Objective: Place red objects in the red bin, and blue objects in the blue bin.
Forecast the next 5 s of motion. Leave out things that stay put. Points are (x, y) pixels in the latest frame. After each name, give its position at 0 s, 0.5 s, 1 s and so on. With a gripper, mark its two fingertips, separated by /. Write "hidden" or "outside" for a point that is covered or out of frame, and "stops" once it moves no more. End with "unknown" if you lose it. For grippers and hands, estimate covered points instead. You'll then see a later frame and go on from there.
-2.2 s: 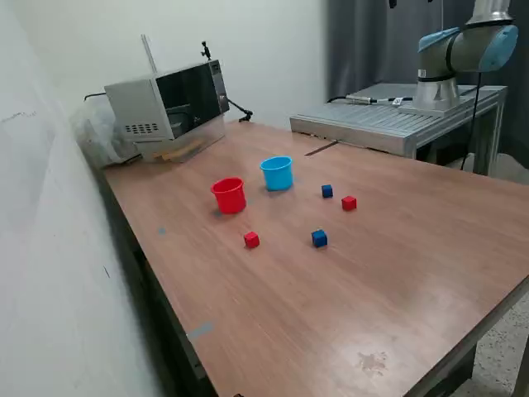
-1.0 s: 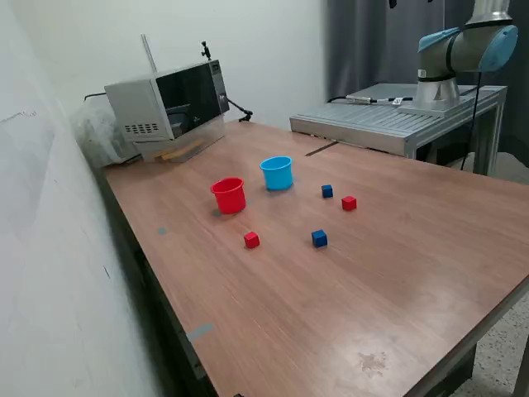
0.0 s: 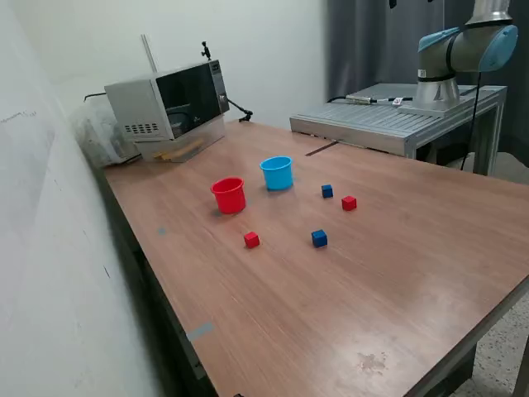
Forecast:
gripper: (396, 6)/outside (396, 6)/outside (396, 6)/outside (396, 5)/outside (396, 4)/outside (386, 1)/outside (361, 7)/(389, 3) (349, 75)/(364, 81) (348, 97)/(361, 107) (359, 97)/(374, 110) (363, 99)/(379, 111)

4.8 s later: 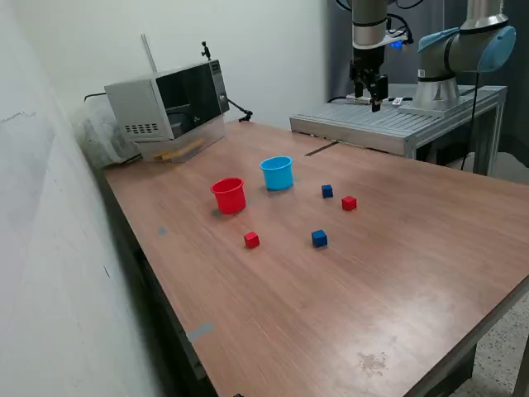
gripper: (360, 97)/(376, 110) (365, 103)/(381, 112) (365, 110)/(378, 116) (360, 141)/(373, 150) (348, 158)/(360, 169) (333, 164)/(343, 178) (320, 170)/(327, 185) (312, 169)/(316, 184) (317, 171)/(322, 186) (318, 172)/(324, 188) (319, 176)/(325, 192)

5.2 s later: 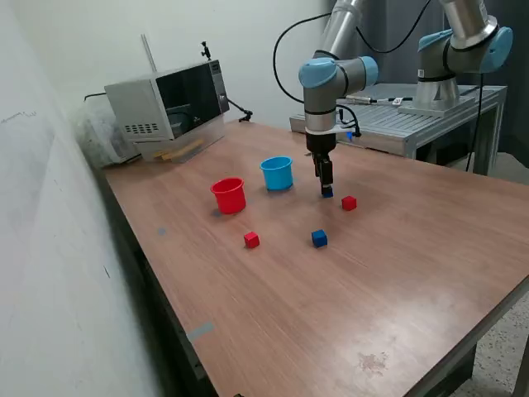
blue cube: (327, 191) (327, 191) (326, 187) (316, 162) (300, 126) (280, 123) (262, 139) (265, 139) (269, 139) (272, 139) (274, 140)
gripper: (320, 176)/(326, 192) (323, 184)/(325, 190) (325, 189)/(325, 189) (320, 153)/(320, 153) (306, 105)/(306, 105) (272, 132)/(272, 132) (259, 139)/(259, 139) (258, 137)/(258, 137) (267, 139)/(267, 139) (271, 139)/(271, 139) (272, 140)/(272, 140)

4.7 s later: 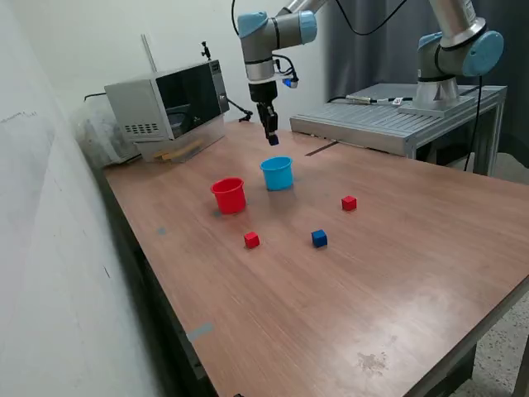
gripper: (272, 140)/(272, 140) (273, 141)/(273, 141) (276, 141)/(276, 141) (272, 133)/(278, 139) (283, 89)/(295, 96) (361, 29)/(391, 30) outside (399, 55)/(446, 51) (390, 160)/(427, 169) (353, 171)/(378, 182) (355, 179)/(380, 190)

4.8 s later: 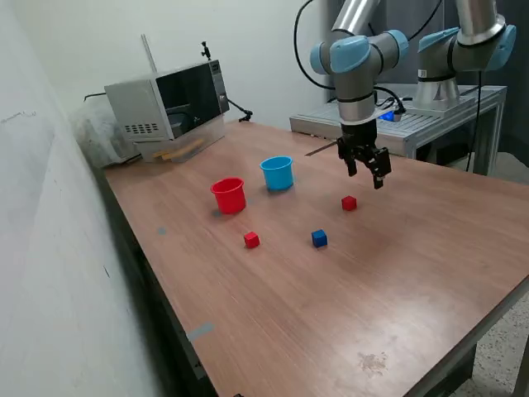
red cube: (349, 203) (349, 203) (349, 203) (349, 203) (349, 203) (349, 203) (348, 201) (342, 179) (302, 149) (278, 142) (269, 149)
gripper: (354, 175)/(379, 186) (355, 185)/(379, 197) (347, 193)/(370, 206) (340, 194)/(362, 207) (336, 193)/(357, 207) (337, 193)/(358, 206) (350, 204)/(350, 204) (345, 184)/(345, 184) (304, 145)/(304, 145) (276, 141)/(276, 141) (272, 153)/(272, 153)

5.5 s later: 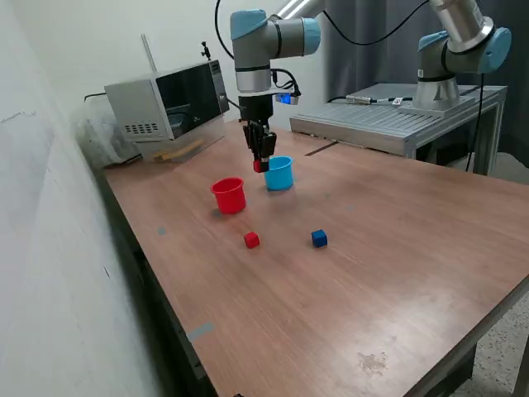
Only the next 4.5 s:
red cube: (260, 165) (245, 171) (228, 166) (220, 163) (220, 164) hidden hidden hidden hidden hidden
gripper: (263, 168)/(263, 168) (247, 174)/(247, 174) (230, 169)/(230, 169) (221, 166)/(221, 166) (221, 167)/(221, 167) (220, 161)/(223, 167) (225, 137)/(233, 146) (261, 103)/(282, 107) (273, 108)/(300, 110) (265, 163)/(293, 170)

